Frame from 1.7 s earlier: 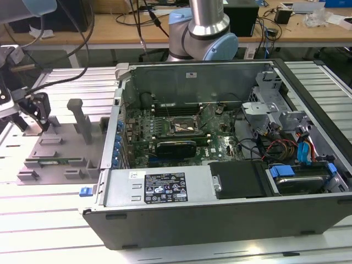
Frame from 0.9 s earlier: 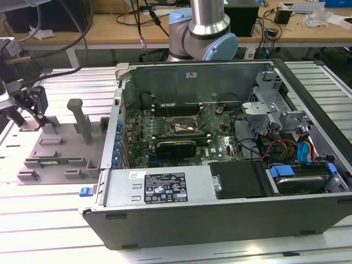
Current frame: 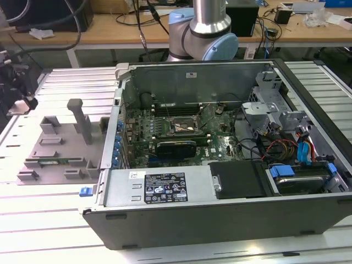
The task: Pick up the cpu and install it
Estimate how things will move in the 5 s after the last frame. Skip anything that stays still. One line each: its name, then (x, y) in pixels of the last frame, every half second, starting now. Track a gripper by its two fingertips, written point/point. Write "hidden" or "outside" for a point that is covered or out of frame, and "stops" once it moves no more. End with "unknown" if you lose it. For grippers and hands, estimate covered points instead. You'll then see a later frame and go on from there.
silver square CPU: (19, 107) (15, 100) (10, 93) (6, 85) (1, 78) (4, 76) (7, 76) (11, 76) (15, 76) (19, 76) (23, 76)
gripper: (33, 108)/(13, 109) (25, 93)/(4, 94) (21, 84)/outside (17, 78)/outside (15, 75)/outside (15, 75)/outside (20, 75)/outside (26, 75)/(3, 76) (29, 74)/(7, 76) (32, 74)/(10, 75) (37, 74)/(15, 75)

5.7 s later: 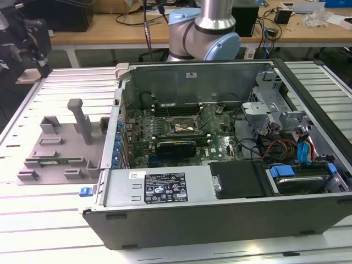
silver square CPU: (29, 76) (36, 76) (42, 75) (48, 75) (55, 75) (61, 74) (67, 74) (72, 74) (76, 74) (84, 73) (93, 73)
gripper: (44, 74)/(22, 75) (50, 74)/(27, 75) (56, 74)/(34, 75) (63, 74)/(40, 75) (69, 74)/(47, 75) (75, 74)/(53, 75) (81, 74)/(59, 75) (86, 74)/(64, 75) (91, 73)/(69, 75) (99, 73)/(77, 74) (106, 73)/(84, 74)

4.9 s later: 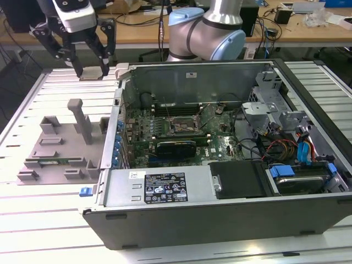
silver square CPU: (91, 73) (98, 73) (104, 73) (110, 72) (116, 72) (122, 72) (129, 71) (141, 71) (153, 71) (163, 70) (169, 70)
gripper: (105, 73)/(83, 74) (112, 73)/(90, 74) (118, 73)/(96, 74) (124, 73)/(102, 74) (129, 73)/(107, 74) (135, 73)/(114, 74) (140, 73)/(118, 74) (151, 73)/(130, 74) (163, 72)/(141, 73) (175, 72)/(153, 73) (183, 72)/(161, 73)

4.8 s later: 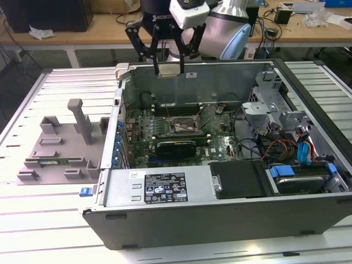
silver square CPU: (169, 70) (170, 70) (172, 74) (174, 80) (174, 84) (175, 88) (175, 93) (175, 97) (175, 101) (176, 104) (177, 107)
gripper: (181, 72)/(159, 73) (183, 72)/(162, 73) (184, 76)/(163, 77) (185, 81)/(164, 82) (186, 85)/(165, 86) (186, 89)/(166, 90) (186, 94)/(166, 95) (185, 99)/(166, 100) (185, 102)/(166, 102) (186, 105)/(167, 106) (187, 108)/(169, 109)

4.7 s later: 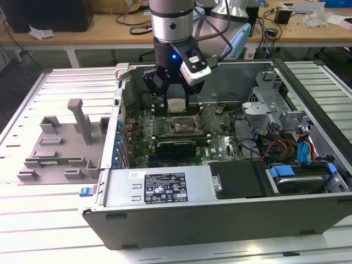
silver square CPU: (177, 105) (178, 108) (179, 111) (180, 113) (182, 113) stops
gripper: (186, 106)/(168, 107) (187, 109)/(169, 110) (188, 113)/(171, 114) (189, 114)/(172, 115) (190, 114)/(173, 115) (192, 115)/(176, 116) stops

